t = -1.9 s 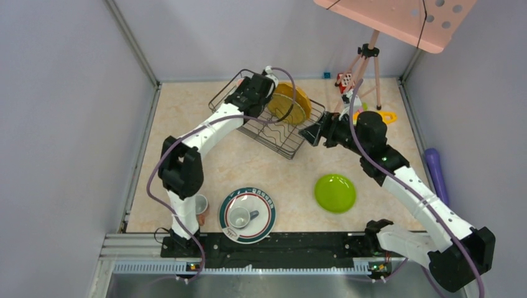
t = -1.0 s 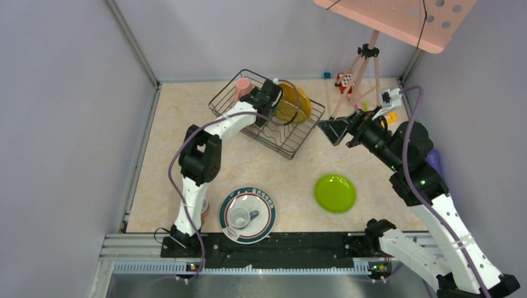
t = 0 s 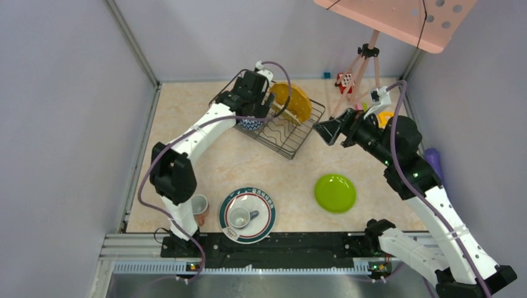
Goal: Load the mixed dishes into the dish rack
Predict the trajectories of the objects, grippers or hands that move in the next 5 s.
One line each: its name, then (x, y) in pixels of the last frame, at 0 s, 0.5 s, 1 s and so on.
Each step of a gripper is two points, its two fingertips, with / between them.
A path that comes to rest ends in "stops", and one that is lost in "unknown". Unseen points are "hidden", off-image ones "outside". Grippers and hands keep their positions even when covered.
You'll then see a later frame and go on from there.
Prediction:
small pink patterned mug: (198, 207) (198, 207) (198, 207) (198, 207) (198, 207) (199, 207) (199, 206) (200, 204) (208, 176) (213, 160) (209, 171)
robot's left gripper: (238, 102)/(259, 112) (232, 122)/(254, 124) (227, 154)/(247, 156) (214, 173)/(235, 170) (203, 190)/(222, 181) (202, 199)/(217, 190) (206, 196)/(214, 192) (209, 195)/(209, 195) (213, 165)/(213, 165) (217, 153)/(217, 153) (218, 164)/(218, 164)
robot's right gripper: (314, 123)/(332, 122) (299, 130)/(315, 129) (279, 128)/(290, 129) (276, 112)/(287, 114) (275, 100)/(288, 102) (277, 99)/(290, 100) (273, 98)/(287, 100) (273, 90)/(288, 91) (271, 114)/(284, 112) (282, 128)/(296, 124) (293, 165)/(309, 165)

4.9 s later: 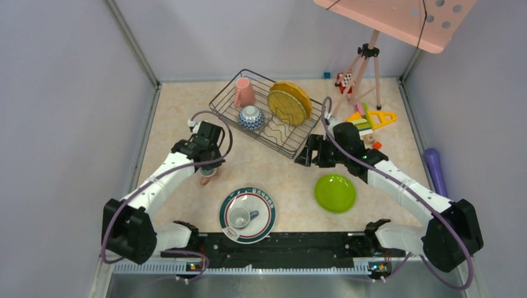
grey-blue mug: (240, 217) (240, 217) (240, 217) (240, 217) (240, 216) (243, 211) (245, 205) (249, 197) (243, 180) (237, 177) (237, 179)
white plate with dark green rim: (247, 215) (247, 215) (247, 215) (247, 214) (247, 213) (249, 209) (253, 203) (258, 199) (267, 190) (278, 183) (290, 146)
robot's left gripper: (217, 164)/(217, 164) (221, 157)/(223, 156) (216, 158)/(227, 154) (227, 164)/(242, 163) (234, 190)/(248, 191) (237, 197)/(248, 199) (234, 195)/(244, 196) (241, 197)/(242, 197) (234, 175)/(234, 175) (223, 175)/(223, 175) (227, 178)/(227, 178)
robot's right gripper: (295, 160)/(311, 161) (277, 187)/(290, 187) (267, 198)/(277, 198) (267, 205)/(272, 205) (270, 202)/(271, 202) (271, 198)/(271, 198) (277, 193)/(278, 193) (282, 190)/(282, 190) (292, 182)/(293, 182) (298, 177)/(298, 177) (313, 133)/(313, 132)

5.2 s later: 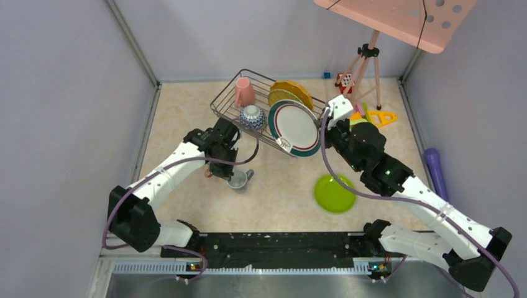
white plate with dark green rim: (295, 128) (287, 104) (284, 97) (282, 96) (282, 100) (281, 105) (279, 110) stops
robot's left gripper: (229, 179)/(229, 179) (237, 181)/(237, 181) (238, 184)/(238, 184) (238, 185)/(238, 185) (238, 185)/(238, 185) (238, 185)/(238, 185) (234, 185)/(234, 185) (231, 184)/(231, 184) (228, 183)/(233, 184) (225, 173)/(236, 174) (220, 165)/(231, 166)
robot's right gripper: (316, 119)/(317, 118) (302, 91)/(303, 91) (292, 86)/(292, 85) (285, 90)/(285, 90) (286, 95)/(287, 95) (288, 102)/(288, 102) (289, 101)/(301, 92) (296, 100)/(312, 92) (284, 123)/(286, 122) (276, 114)/(277, 114) (284, 95)/(287, 94)

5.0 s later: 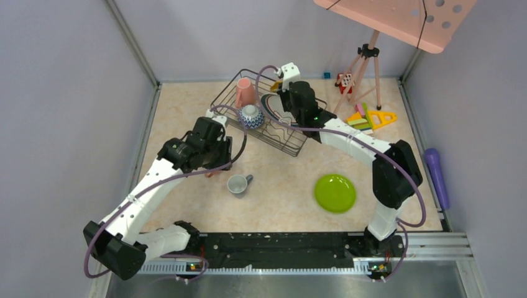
lime green plate: (335, 193) (335, 193) (335, 193) (335, 193) (335, 193) (331, 186) (318, 176) (305, 171) (299, 150) (281, 122) (268, 115)
robot's left gripper: (220, 164)/(231, 165) (221, 160)/(232, 161) (238, 156)/(247, 156) (253, 158)/(261, 159) (258, 165)/(265, 166) (260, 165)/(268, 167) (274, 168)/(283, 166) (281, 171)/(287, 170) (258, 160)/(270, 158) (225, 162)/(242, 159) (223, 166)/(240, 164)
robot's right gripper: (284, 93)/(287, 92) (279, 103)/(291, 97) (316, 140)/(334, 140) (340, 187)/(357, 198) (341, 202)/(351, 213) (345, 201)/(345, 201) (335, 184)/(335, 184) (323, 179)/(323, 179) (323, 149)/(323, 149) (295, 126)/(296, 126) (284, 109)/(285, 109)

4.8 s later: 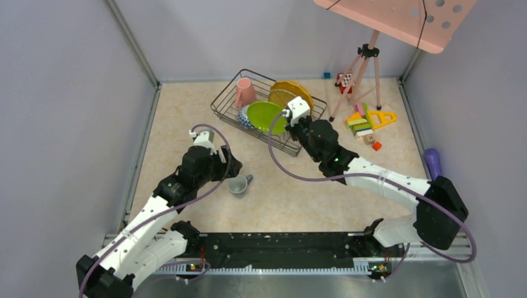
grey-blue mug: (239, 185) (239, 185) (239, 185) (239, 185) (239, 185) (243, 182) (247, 179) (256, 150) (259, 141) (263, 137) (270, 131)
lime green plate: (268, 117) (268, 111) (277, 112) (278, 114) (280, 119) stops
robot's left gripper: (223, 166)/(241, 164) (222, 167)/(240, 164) (223, 169)/(241, 166) (223, 173)/(241, 170) (223, 176)/(241, 172) (231, 177)/(239, 175) (238, 179)/(238, 179) (246, 148)/(247, 148) (251, 134)/(251, 134) stops
robot's right gripper: (287, 114)/(287, 113) (284, 107)/(284, 107) (287, 105)/(287, 105) (287, 111)/(288, 111) (285, 119)/(296, 111) (272, 122)/(285, 113) (282, 159)/(296, 151) (279, 162)/(287, 159) (279, 149)/(279, 149) (268, 138)/(270, 137) (268, 136)/(269, 136)

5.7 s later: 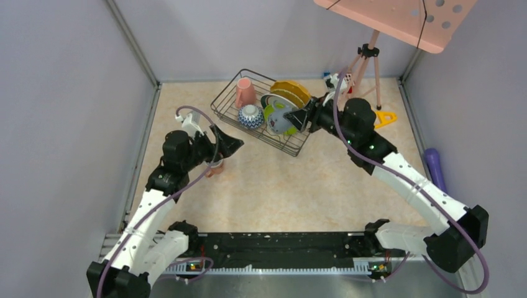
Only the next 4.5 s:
small pink patterned mug: (215, 165) (215, 165) (215, 165) (215, 165) (215, 165) (215, 165) (217, 164) (228, 157) (242, 142) (257, 127)
grey-blue mug: (282, 121) (291, 128) (293, 132) (294, 136) stops
robot's left gripper: (226, 147)/(242, 141) (202, 158)/(223, 149) (191, 165)/(213, 156) (195, 165)/(216, 158) (194, 166)/(215, 158) (195, 167)/(213, 159) (206, 164)/(211, 161) (219, 156)/(219, 156) (246, 131)/(246, 131) (248, 127)/(248, 127)
robot's right gripper: (286, 113)/(296, 110) (286, 124)/(295, 114) (289, 129)/(296, 119) (289, 134)/(295, 125) (289, 138)/(299, 122) (287, 133)/(301, 116) (277, 139)/(289, 121) (273, 144)/(284, 129) (278, 127)/(281, 121) (275, 130)/(277, 119)

